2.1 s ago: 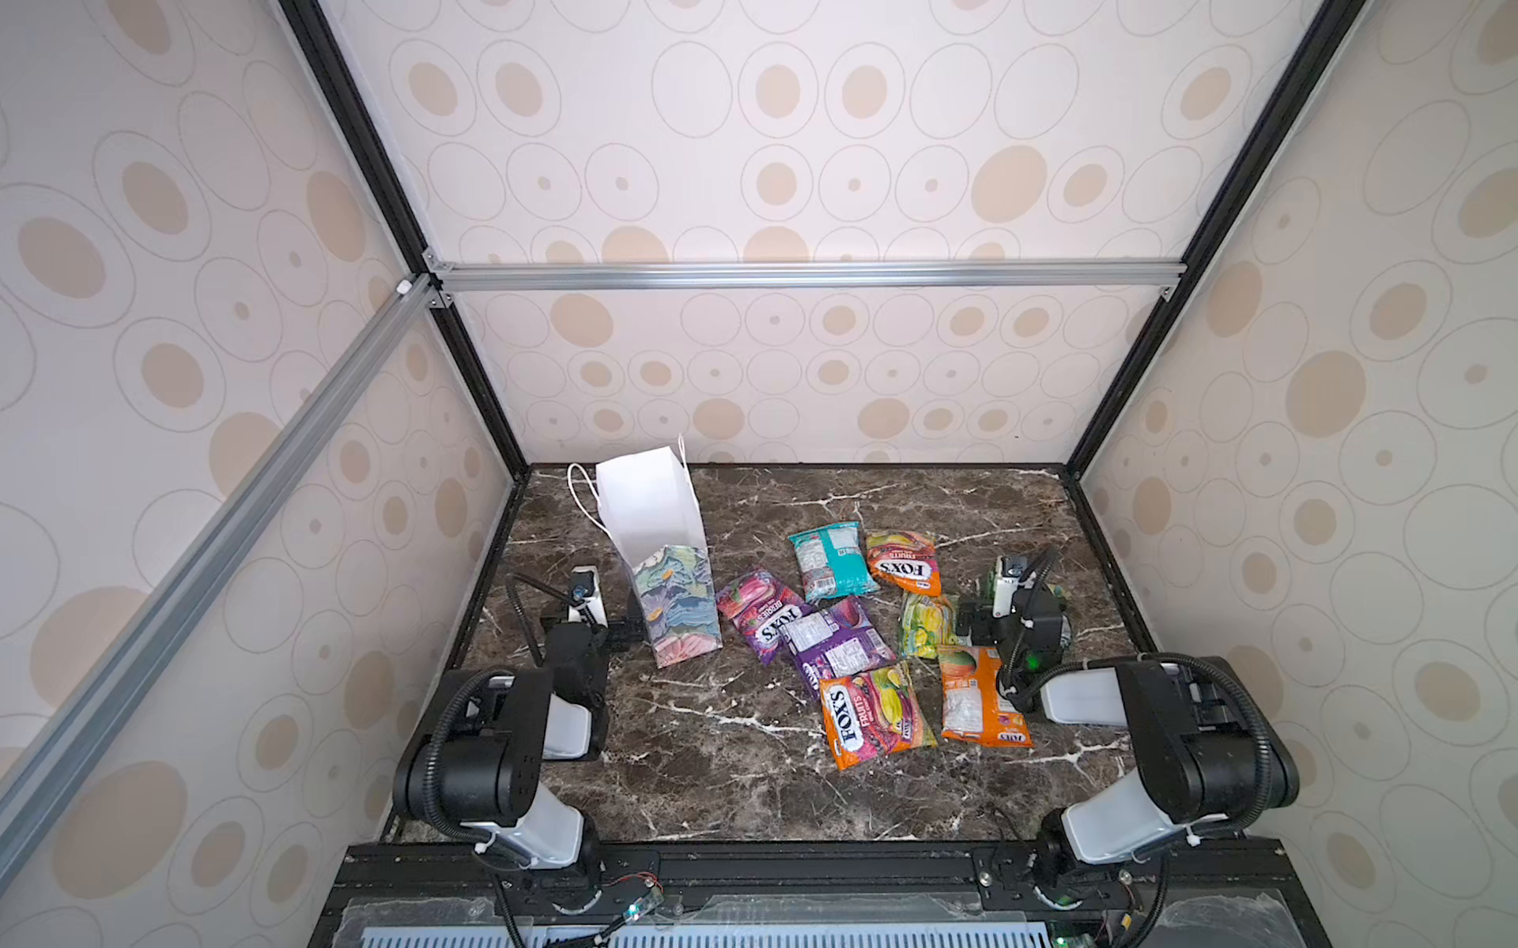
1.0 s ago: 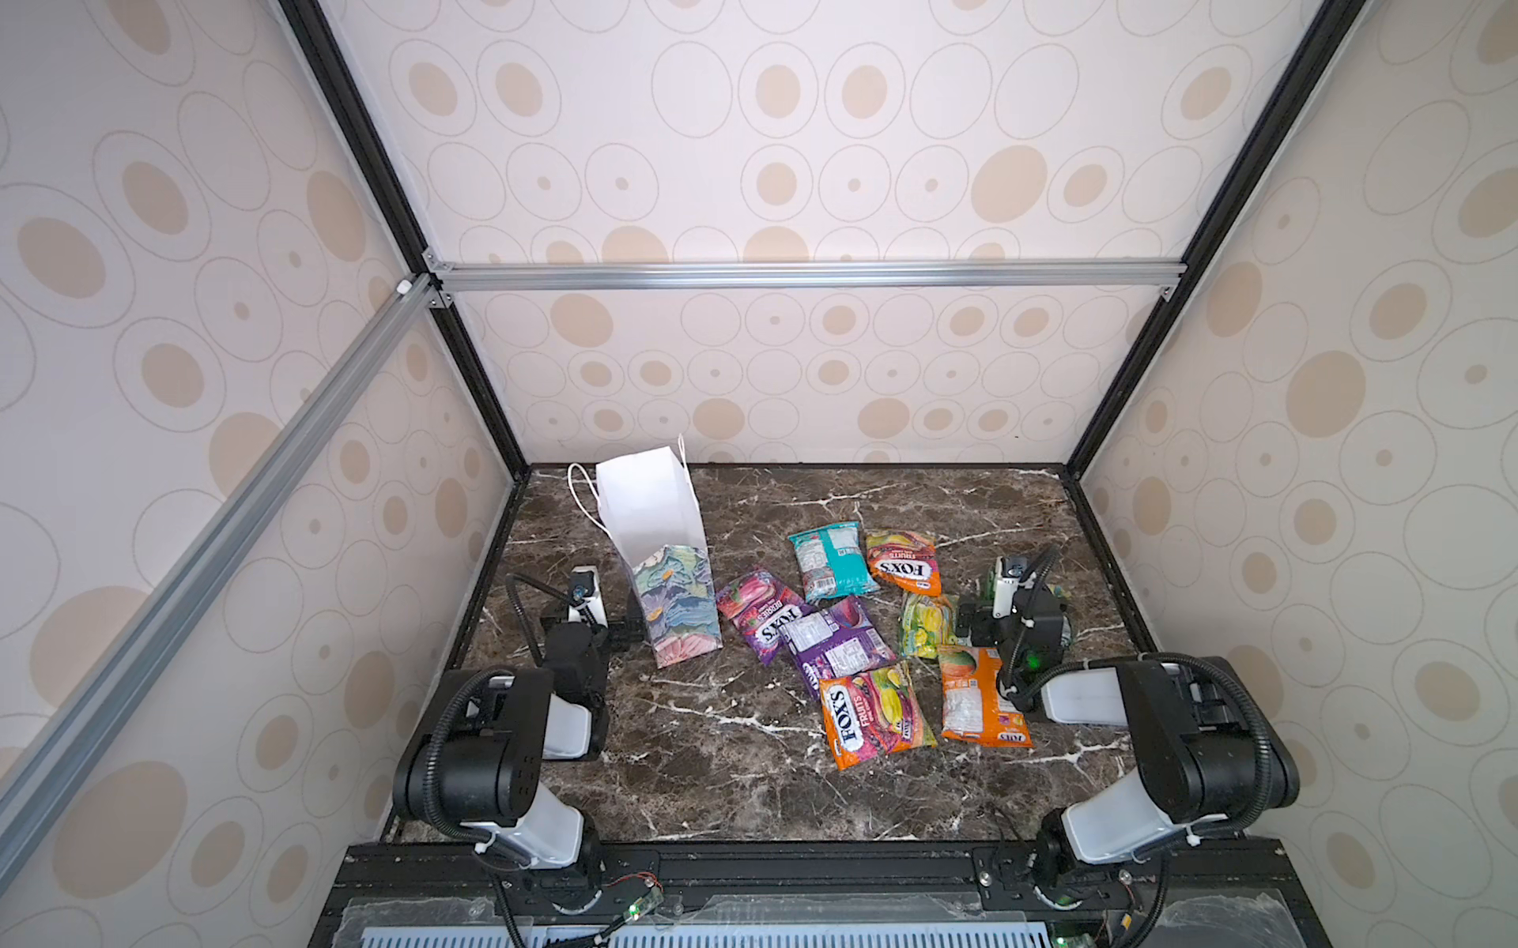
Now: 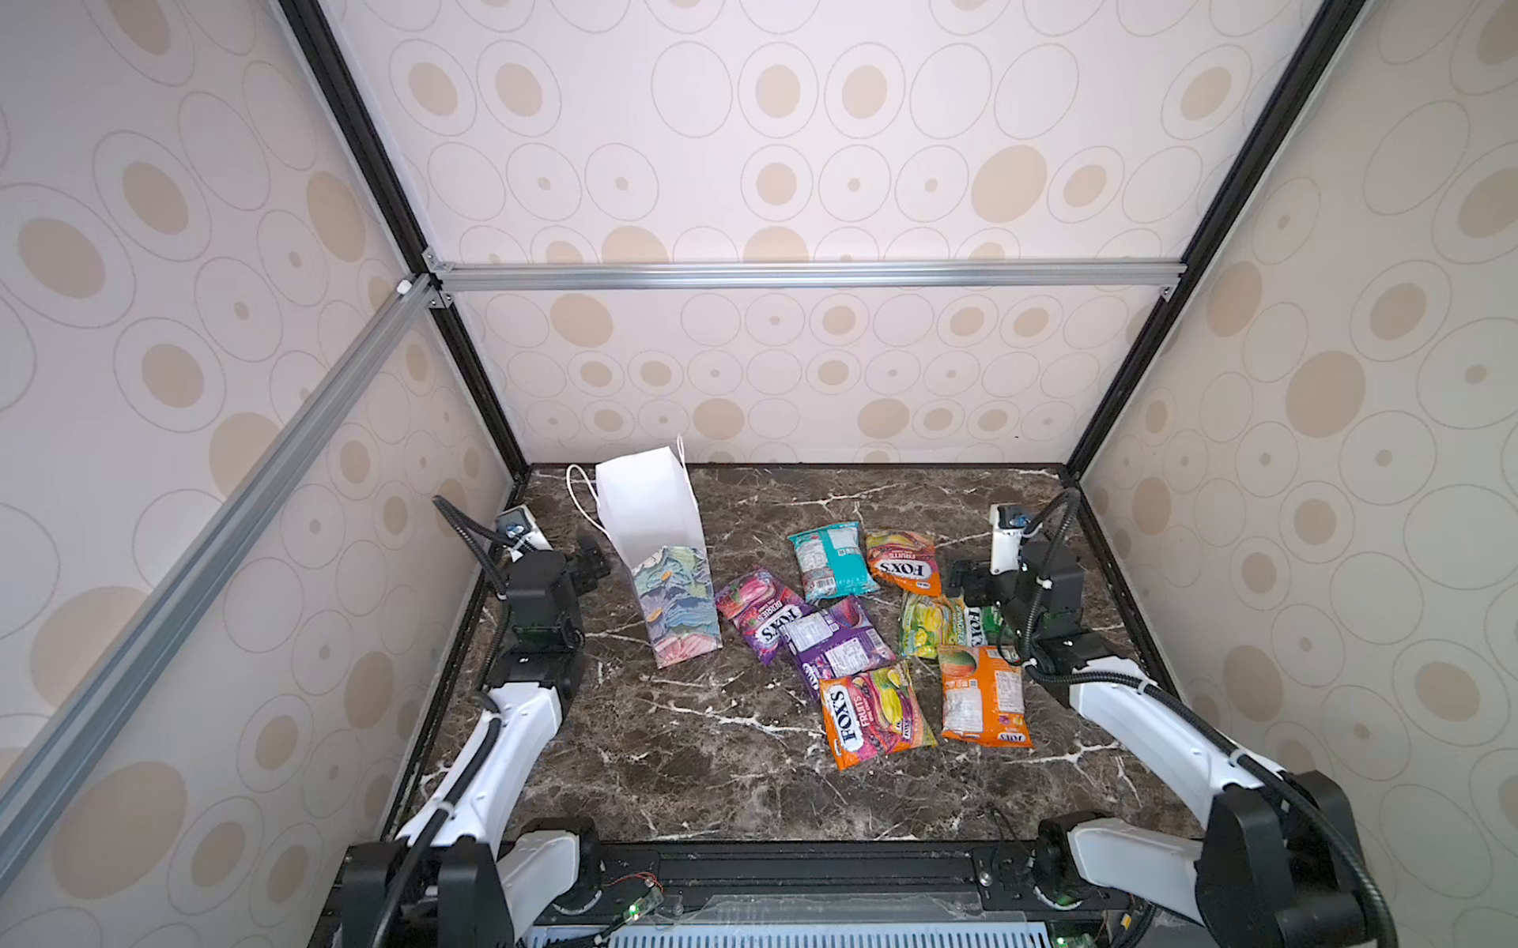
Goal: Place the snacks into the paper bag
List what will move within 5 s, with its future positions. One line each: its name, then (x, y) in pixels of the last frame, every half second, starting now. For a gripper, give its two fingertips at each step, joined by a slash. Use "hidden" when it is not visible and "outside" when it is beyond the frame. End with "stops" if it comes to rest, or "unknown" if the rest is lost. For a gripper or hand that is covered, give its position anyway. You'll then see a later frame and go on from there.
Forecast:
paper bag with colorful print: (659, 557) (659, 557) (659, 557) (659, 557) (658, 558) (652, 577) (652, 593) (659, 590) stops
left gripper: (591, 538)/(610, 566) (568, 512)/(590, 554) (579, 497)/(595, 539) (596, 501)/(605, 538) (604, 516)/(610, 542) (598, 508)/(606, 544) (590, 496)/(600, 542) (586, 486)/(595, 533) (605, 514)/(605, 564) (594, 537)/(600, 571) (601, 523)/(605, 549)
right gripper: (944, 590)/(953, 562) (814, 545)/(836, 526) (710, 508)/(734, 491) (674, 486)/(692, 475) (685, 486)/(694, 479) (682, 507)/(690, 500) (676, 536)/(685, 529) (683, 557)/(693, 550) (683, 557)/(693, 550) (684, 566)/(698, 555) (708, 558)/(740, 534)

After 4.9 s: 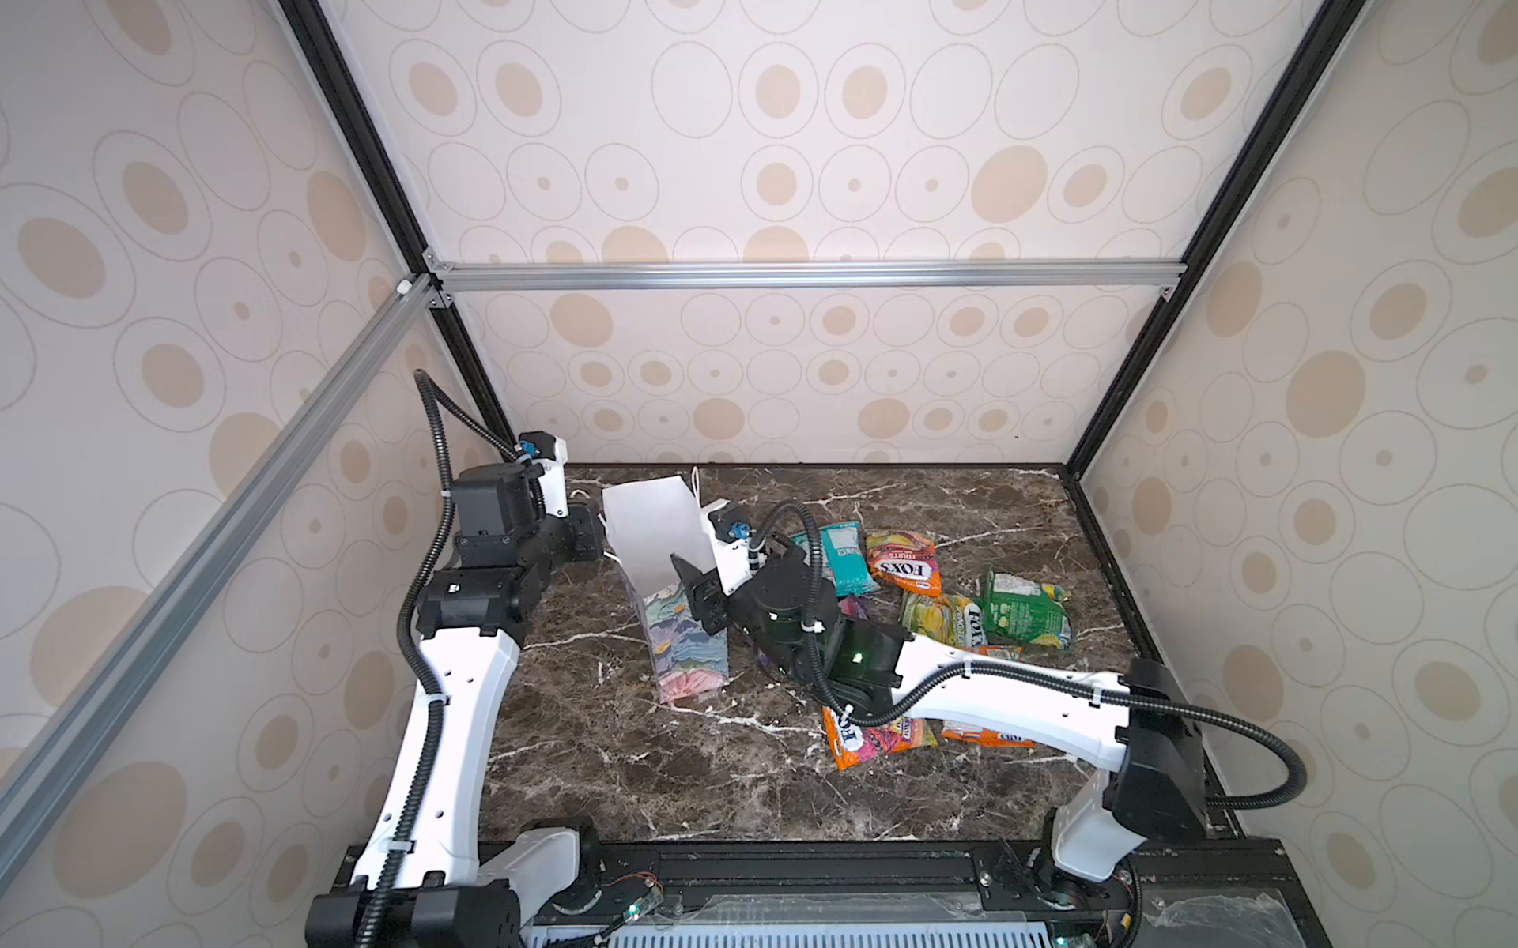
right gripper: (671, 559)/(705, 531) (809, 555)/(838, 544) (892, 642)/(897, 604) (907, 682)/(910, 644) (904, 687)/(906, 647) (904, 687)/(906, 647) (904, 687)/(906, 647) (891, 694)/(895, 656) (889, 692)/(894, 654) (892, 692)/(894, 661) (892, 682)/(894, 667)

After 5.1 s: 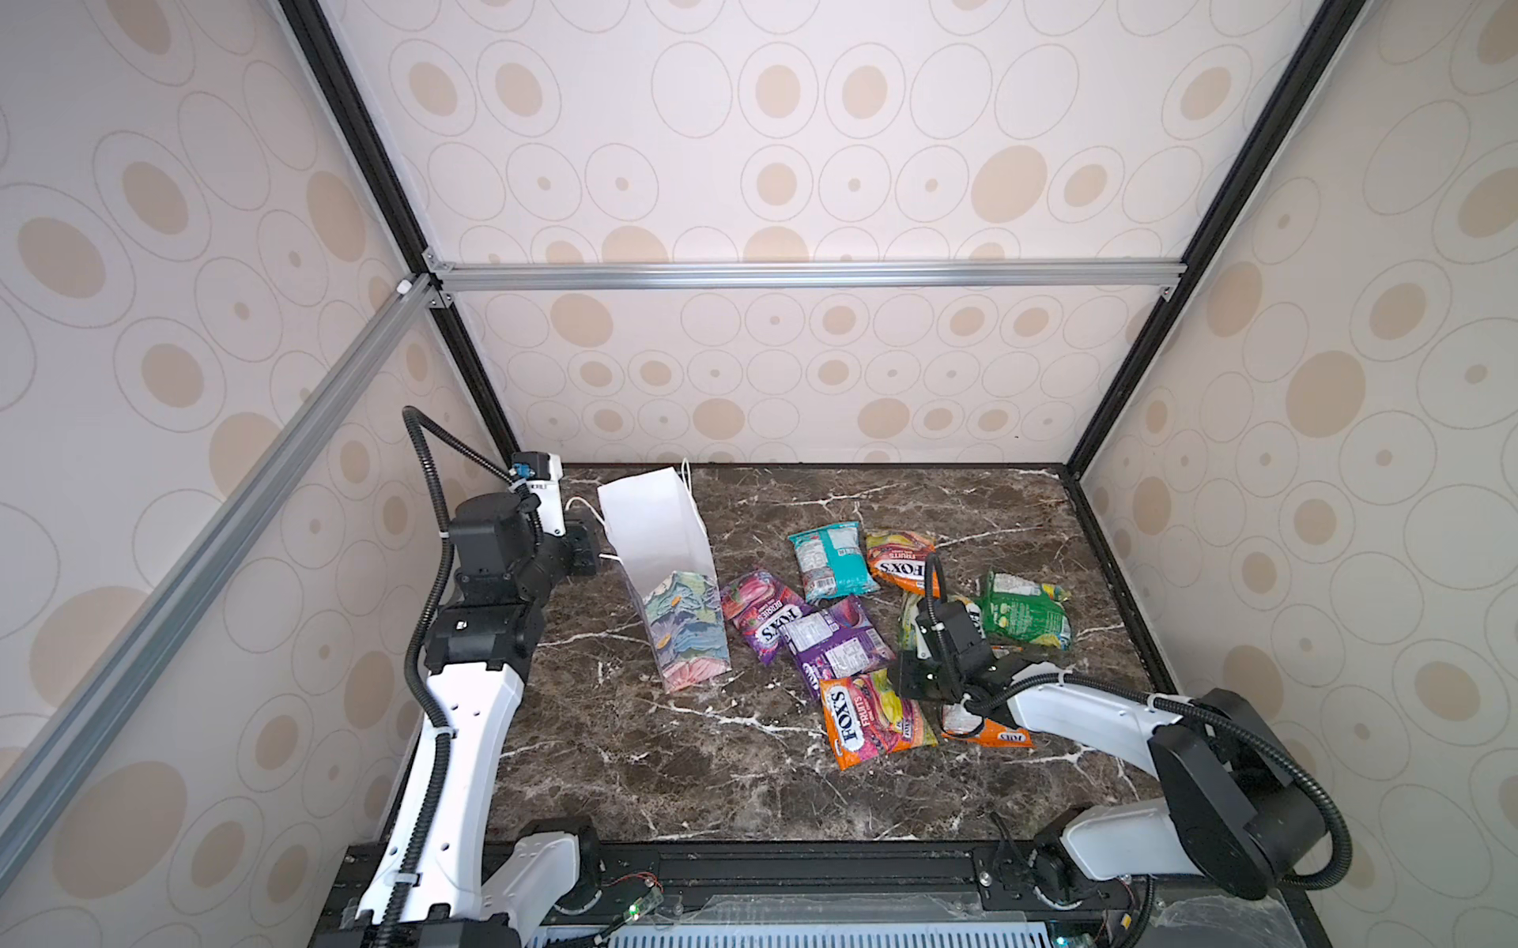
orange and pink Fox's candy packet: (875, 716) (879, 713) (883, 710) (888, 703) (891, 692) (877, 657) (832, 626) (787, 603) (752, 580) (715, 567) (688, 544)
right gripper: (892, 680)/(894, 668) (897, 676)/(900, 664) (904, 670)/(906, 658) (903, 661)/(905, 651) (898, 650)/(900, 640) (880, 621)/(884, 612) (839, 591)/(844, 581) (797, 568)/(802, 558) (759, 549)/(764, 539) (724, 532)/(729, 523) (700, 520)/(706, 510)

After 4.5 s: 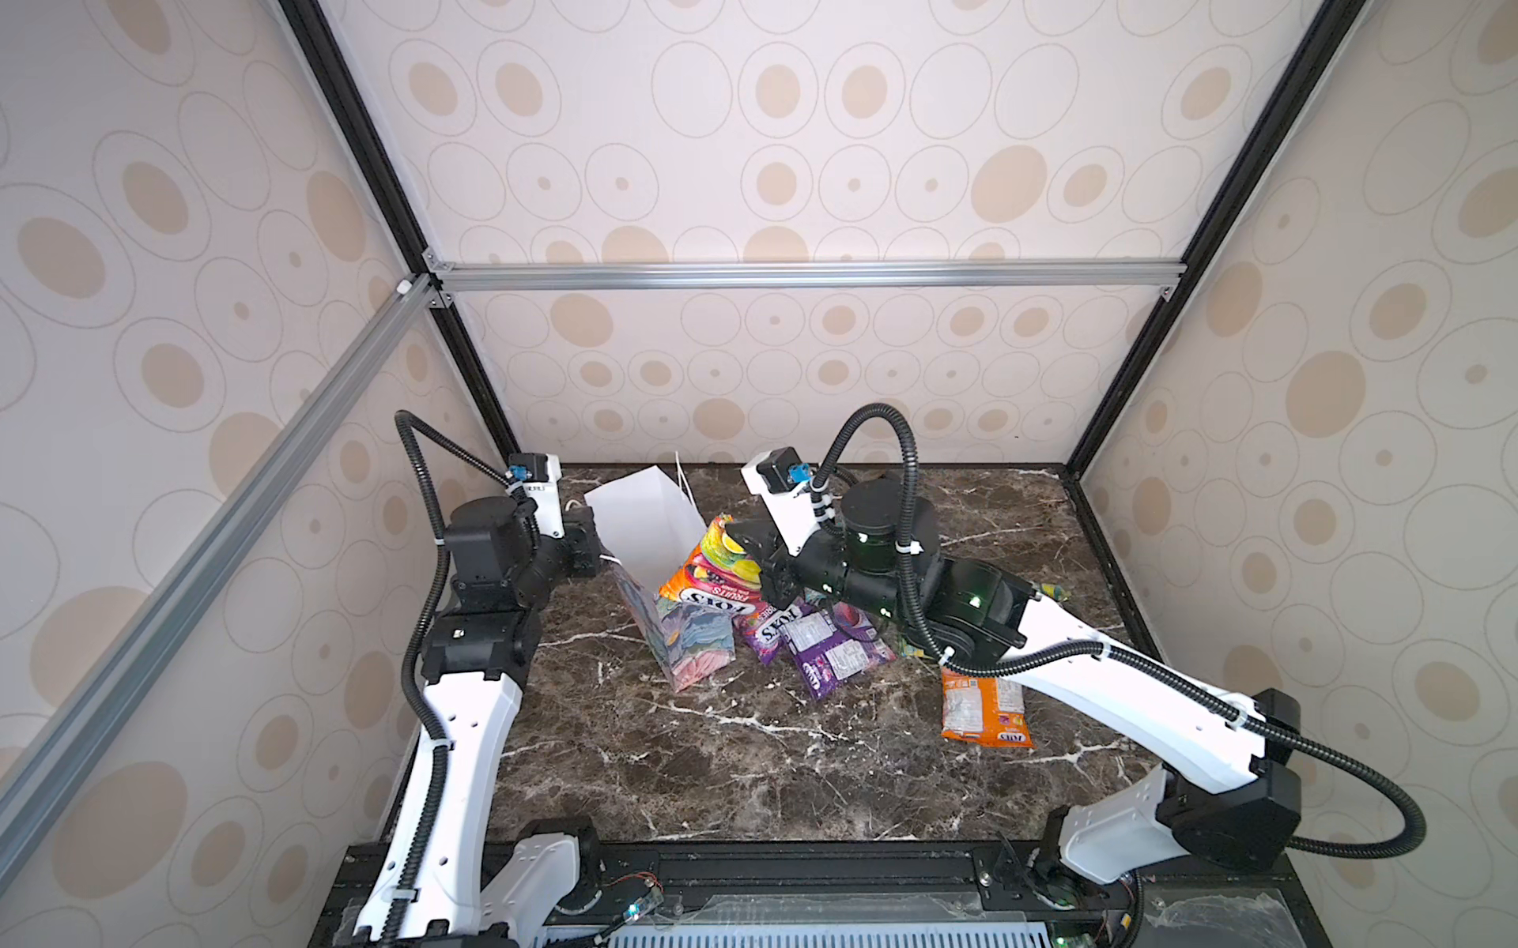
orange and pink Fox's candy packet: (716, 569) (690, 545) (663, 521) (651, 492) (644, 475) (637, 484) (648, 492) (651, 502) (651, 509) (654, 520) hidden
right gripper: (726, 533)/(731, 524) (702, 520)/(708, 511) (678, 508)/(685, 498) (668, 489)/(676, 479) (659, 476)/(668, 467) (643, 485)/(652, 475) (643, 496)/(652, 486) (639, 507)/(649, 498) (631, 515)/(653, 502) (626, 525)/(663, 509) (624, 531)/(664, 512)

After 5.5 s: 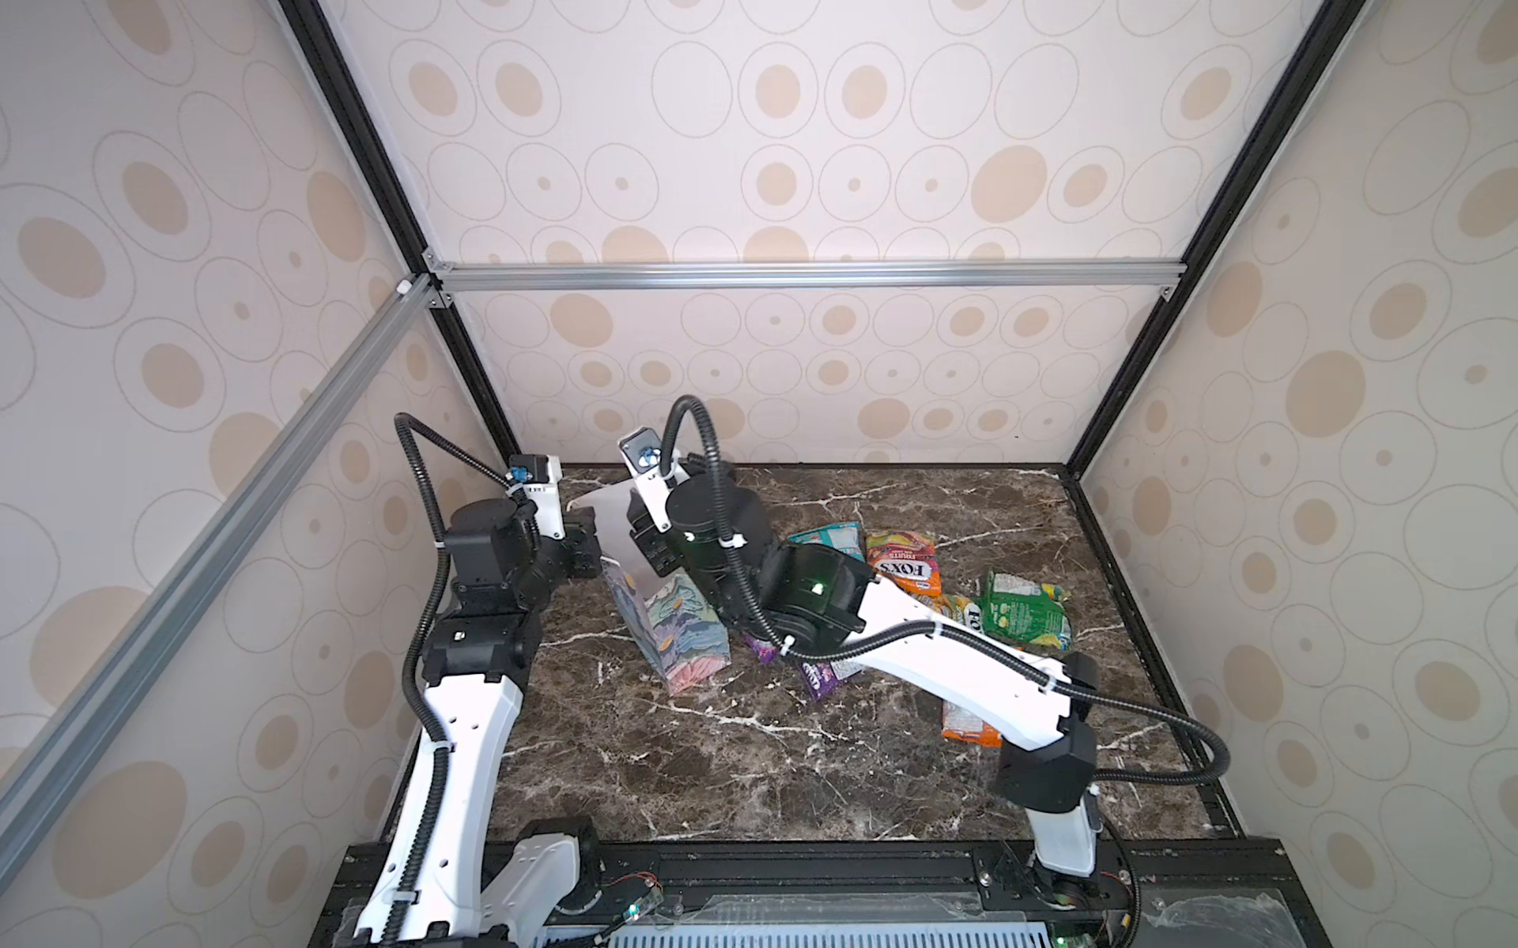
right gripper: (633, 536)/(667, 514) (697, 559)/(723, 535) (814, 613)/(827, 580) (882, 653)/(881, 614) (902, 665)/(894, 628) (914, 671)/(912, 638) (924, 676)/(927, 646) (929, 678)/(933, 649) (935, 680)/(940, 652) (939, 675)/(944, 660) (942, 674)/(947, 664)

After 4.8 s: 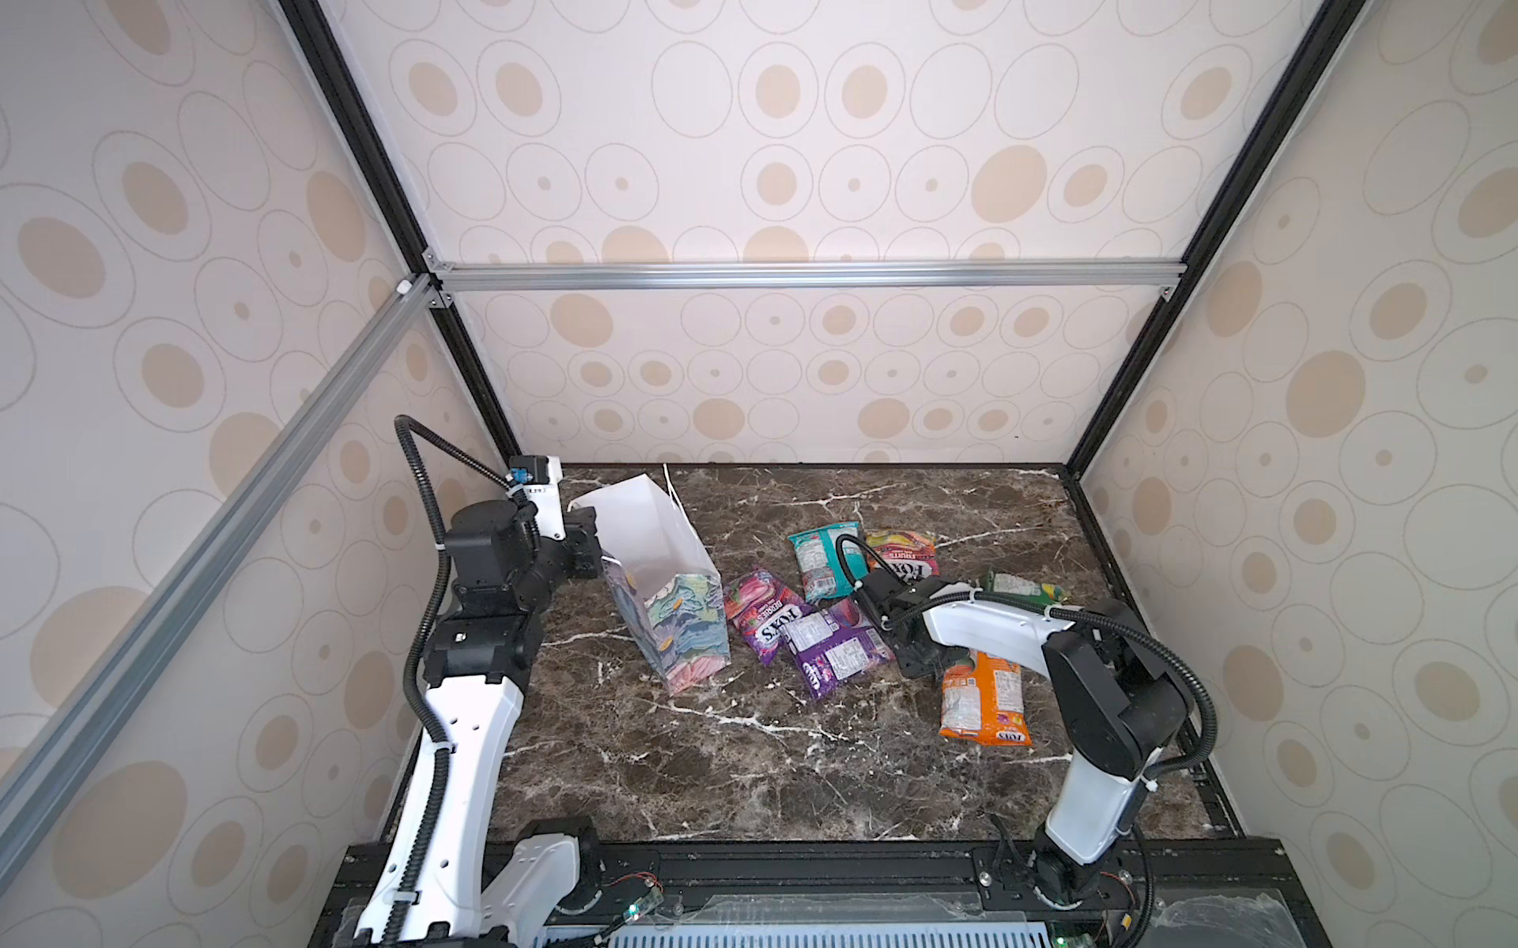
orange candy packet with white labels: (982, 697) (982, 697) (979, 695) (967, 692) (958, 688) (943, 676) (924, 662) (912, 648) (886, 616) (852, 583) (792, 563)
right gripper: (942, 673)/(946, 664) (943, 674)/(948, 665) (941, 675)/(946, 666) (931, 674)/(936, 664) (926, 669)/(931, 660) (919, 659)/(924, 649) (915, 642)/(920, 632) (910, 621)/(915, 611) (886, 584)/(890, 574) (852, 547)/(856, 538) (795, 526)/(799, 517)

